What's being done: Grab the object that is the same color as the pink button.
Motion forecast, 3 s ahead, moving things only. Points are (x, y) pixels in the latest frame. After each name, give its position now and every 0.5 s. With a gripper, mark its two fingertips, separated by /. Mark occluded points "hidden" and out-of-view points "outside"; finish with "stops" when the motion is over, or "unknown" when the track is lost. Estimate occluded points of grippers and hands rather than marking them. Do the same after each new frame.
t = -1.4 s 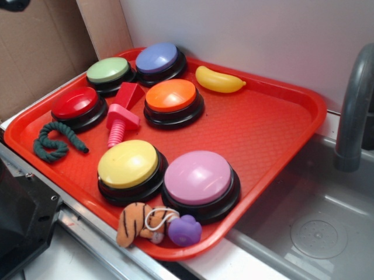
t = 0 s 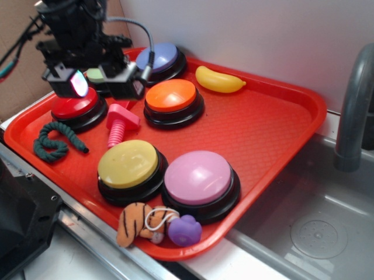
pink toy screw: (121, 123) (121, 123) (121, 123) (120, 123) (125, 116) (136, 84) (142, 60)
robot's right gripper: (84, 97)/(129, 97) (100, 124)/(144, 122) (103, 141)/(144, 140) (110, 143)/(134, 143) (111, 135)/(132, 136) (124, 100)/(144, 105) (123, 61)/(142, 67)

